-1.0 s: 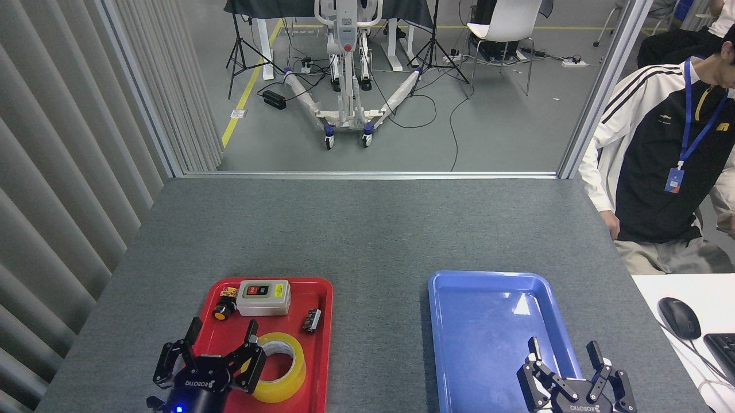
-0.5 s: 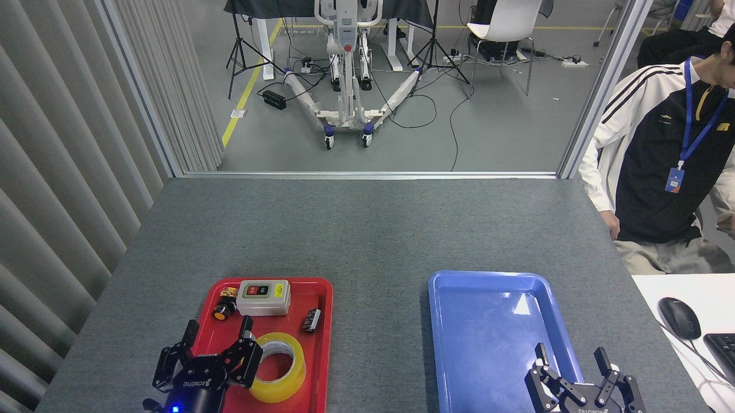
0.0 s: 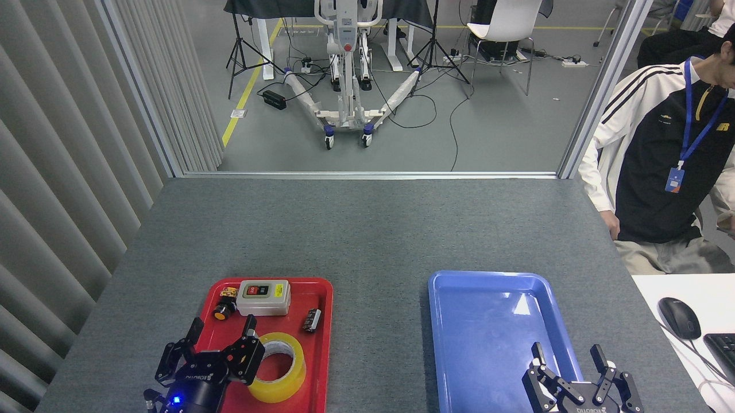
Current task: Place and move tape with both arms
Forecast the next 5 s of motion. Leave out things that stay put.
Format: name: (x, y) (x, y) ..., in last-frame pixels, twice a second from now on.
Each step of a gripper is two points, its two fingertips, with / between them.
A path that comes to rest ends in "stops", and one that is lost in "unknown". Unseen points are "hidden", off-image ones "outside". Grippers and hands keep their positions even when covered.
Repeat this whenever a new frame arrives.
yellow tape roll: (274, 367) (274, 367) (274, 367) (287, 362) (344, 338) (380, 345) (393, 355) (404, 365) (401, 369) (455, 355) (519, 349)
robot's left gripper: (203, 317)/(252, 314) (230, 326)/(276, 329) (233, 339)/(274, 347) (254, 359)/(254, 359) (323, 313)/(323, 313) (379, 336)/(379, 336) (385, 342)/(385, 342) (396, 350)/(396, 350) (384, 352)/(391, 360) (312, 309)/(321, 312) (238, 318)/(267, 330)
robot's right gripper: (589, 346)/(535, 346) (582, 347)/(528, 348) (587, 336)/(532, 338) (587, 332)/(532, 331) (587, 331)/(533, 330) (540, 337)/(496, 361) (472, 363)/(441, 407) (407, 382)/outside (384, 399)/(383, 401) (412, 384)/(412, 384) (504, 367)/(504, 367)

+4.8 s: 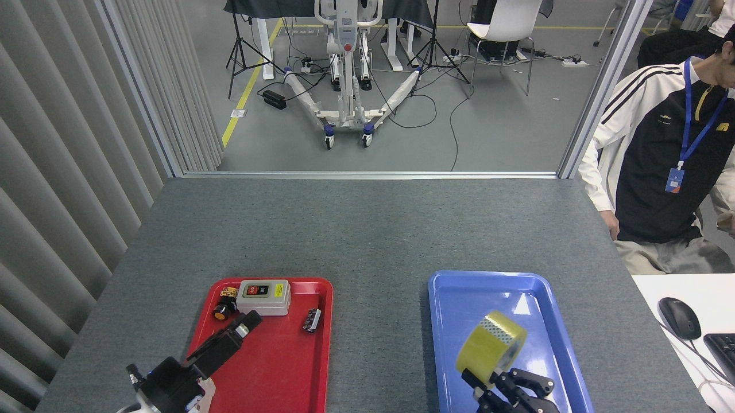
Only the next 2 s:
yellow tape roll: (491, 348) (548, 350) (534, 347) (515, 359) (514, 359)
robot's left gripper: (251, 314)/(260, 314) (203, 311)/(243, 308) (201, 302)/(253, 309) (218, 300)/(269, 312) (205, 292)/(258, 302)
robot's right gripper: (469, 366)/(466, 369) (524, 362)/(524, 362) (520, 351)/(496, 358) (539, 344)/(494, 352) (601, 321)/(548, 322)

